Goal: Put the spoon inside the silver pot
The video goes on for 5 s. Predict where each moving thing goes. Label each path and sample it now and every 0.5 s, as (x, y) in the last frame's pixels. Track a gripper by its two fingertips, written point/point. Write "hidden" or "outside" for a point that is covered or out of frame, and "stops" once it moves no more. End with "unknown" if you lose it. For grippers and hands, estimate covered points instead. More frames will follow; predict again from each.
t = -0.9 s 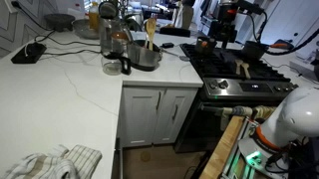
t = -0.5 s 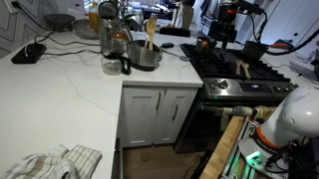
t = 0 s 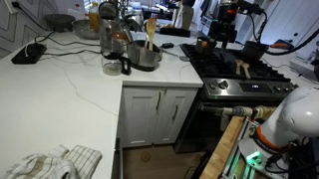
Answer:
black slotted spoon: (223, 61) (223, 61) (223, 61) (223, 61) (223, 61) (223, 61) (223, 61) (223, 61) (229, 56) (239, 47) (250, 37)
gripper: (224, 48)/(213, 48) (238, 43)/(226, 40) (245, 42)/(233, 38) (243, 50)/(231, 46) (242, 50)/(230, 46) (237, 54)/(226, 51) (235, 59)/(224, 55) (230, 61)/(224, 59) (226, 60)/(224, 59) (235, 55)/(233, 54) (246, 46)/(244, 45)

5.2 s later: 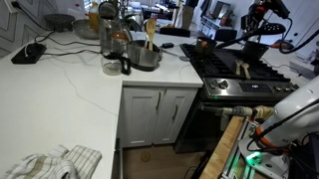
black slotted spoon: (254, 33) (241, 21) (224, 18) (187, 14) (168, 17) (163, 23) (164, 27) (165, 30) (166, 33) stops
gripper: (246, 41)/(244, 39) (234, 30)/(232, 28) (228, 25)/(226, 22) (195, 6)/(192, 2) (170, 14)/(168, 11) (164, 21)/(162, 18) (165, 25)/(163, 23) (163, 33)/(161, 32) (162, 39)/(159, 38) (173, 42)/(163, 36) (190, 38)/(175, 32)

